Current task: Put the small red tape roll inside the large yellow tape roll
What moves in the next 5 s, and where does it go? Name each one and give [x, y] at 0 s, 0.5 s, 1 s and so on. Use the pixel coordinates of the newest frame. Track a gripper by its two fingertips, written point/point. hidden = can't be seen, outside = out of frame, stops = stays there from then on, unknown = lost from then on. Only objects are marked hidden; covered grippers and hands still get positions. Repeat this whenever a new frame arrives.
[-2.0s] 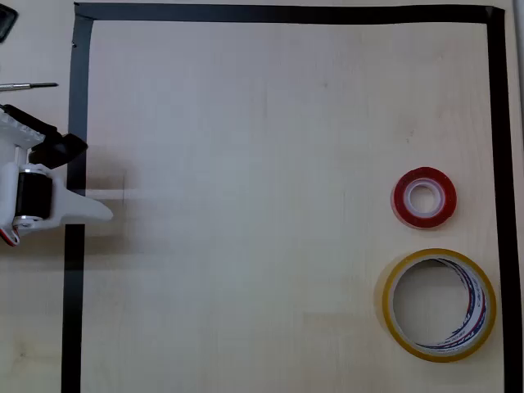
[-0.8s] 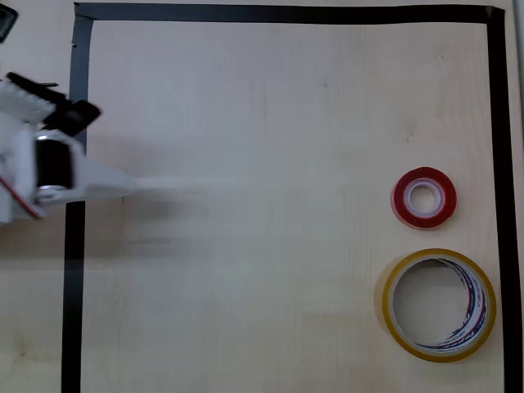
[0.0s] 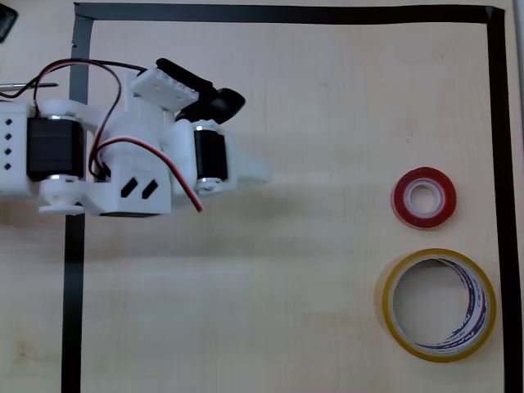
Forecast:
small red tape roll: [424, 197] [424, 197] [424, 197] [424, 197] [424, 197] [424, 197] [424, 197] [412, 197] [380, 195] [340, 192] [326, 194]
gripper: [267, 180]/[267, 180] [296, 196]/[297, 196] [336, 200]/[336, 200] [353, 201]/[362, 200] [375, 198]/[401, 194] [405, 199]/[428, 196] [426, 196]/[445, 195] [406, 201]/[429, 200] [367, 198]/[392, 198] [323, 206]/[348, 208] [315, 202]/[342, 203]

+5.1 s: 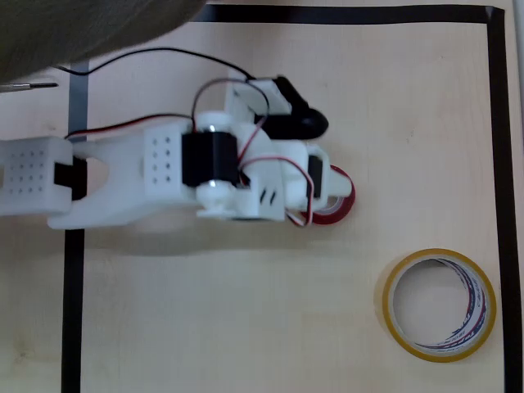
small red tape roll: [325, 195] [325, 195] [325, 195] [326, 195] [329, 196] [331, 204] [332, 209] [332, 210] [330, 208] [326, 205] [324, 202]
gripper: [315, 192]/[343, 193] [291, 160]/[320, 158] [277, 153]/[308, 151] [287, 178]/[318, 177] [302, 185]/[325, 184] [304, 189]/[328, 187] [305, 204]/[328, 203] [310, 211]/[335, 210] [311, 216]/[334, 215] [310, 197]/[334, 194] [305, 189]/[329, 186]

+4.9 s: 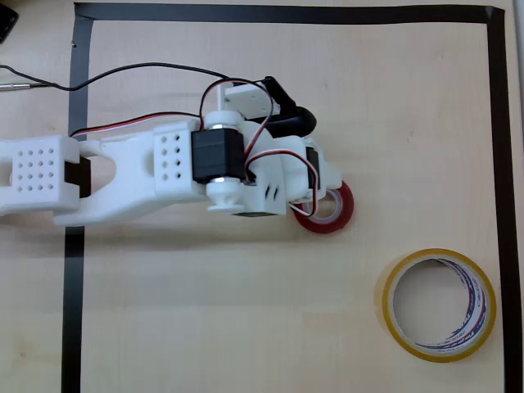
small red tape roll: [324, 204] [322, 196] [322, 196] [317, 191] [312, 186] [353, 204] [394, 223] [431, 262] [429, 286] [428, 316] [424, 311]
gripper: [307, 189]/[331, 185] [288, 185]/[313, 182] [291, 203]/[317, 201] [287, 190]/[309, 187] [286, 195]/[296, 193] [332, 213]/[342, 209] [372, 230]/[381, 226] [418, 269]/[426, 266] [417, 295]/[425, 293] [417, 307]/[430, 304] [391, 299]/[392, 299]

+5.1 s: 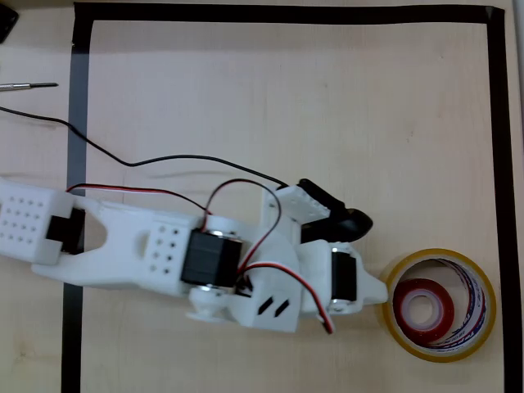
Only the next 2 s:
gripper: [384, 298]/[384, 298] [315, 336]/[315, 336] [154, 282]/[154, 282] [91, 213]/[91, 213] [117, 208]/[117, 208]

